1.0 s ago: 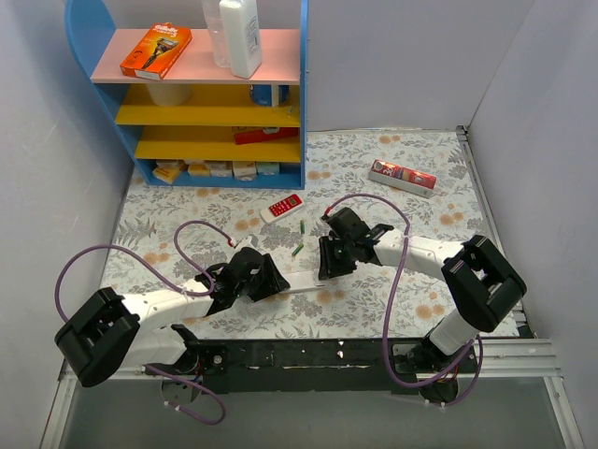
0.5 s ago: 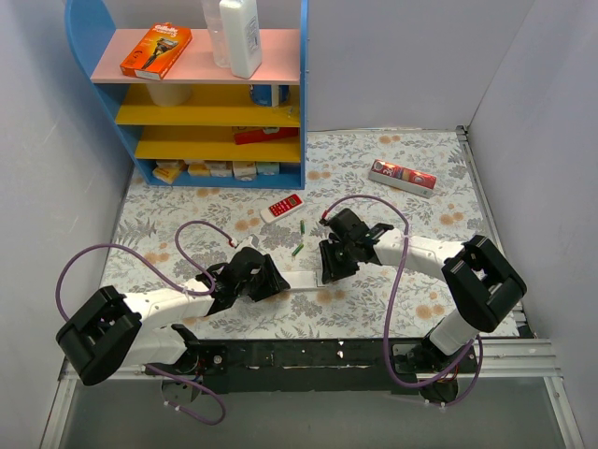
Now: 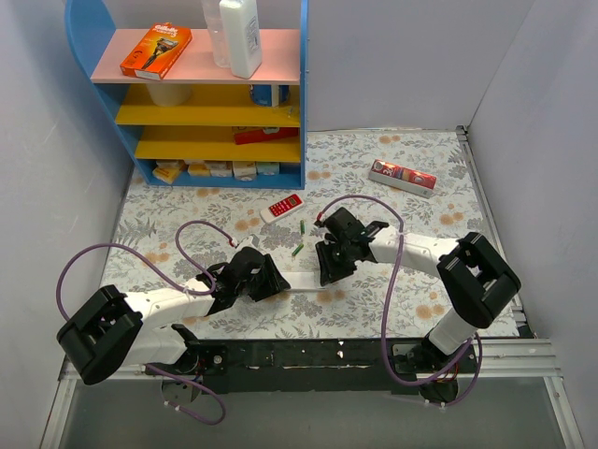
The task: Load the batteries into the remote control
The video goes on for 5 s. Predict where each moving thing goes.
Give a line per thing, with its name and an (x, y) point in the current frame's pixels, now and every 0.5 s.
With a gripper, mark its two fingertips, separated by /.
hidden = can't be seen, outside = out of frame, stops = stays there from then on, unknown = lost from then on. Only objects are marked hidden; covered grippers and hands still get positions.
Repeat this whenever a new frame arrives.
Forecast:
white remote control: (302, 281) (302, 281) (302, 281) (301, 283) (300, 283) (300, 283) (319, 275) (366, 255) (375, 252) stops
robot's left gripper: (278, 290)/(289, 285) (279, 290)/(288, 286) (280, 290)/(288, 286) (275, 290)/(296, 282) (256, 290)/(284, 277) (215, 246)/(244, 231) (188, 248)/(219, 233) (178, 251)/(208, 234) (159, 250)/(183, 228) (125, 243)/(140, 224) (133, 242)/(154, 223)
robot's right gripper: (321, 283)/(328, 281) (325, 282)/(326, 282) (323, 284)/(324, 283) (314, 282)/(326, 279) (316, 280)/(335, 268) (293, 289)/(304, 265) (306, 286)/(317, 269) (365, 252)/(390, 252) (399, 208)/(433, 212) (459, 222)/(497, 233) (451, 224)/(489, 234)

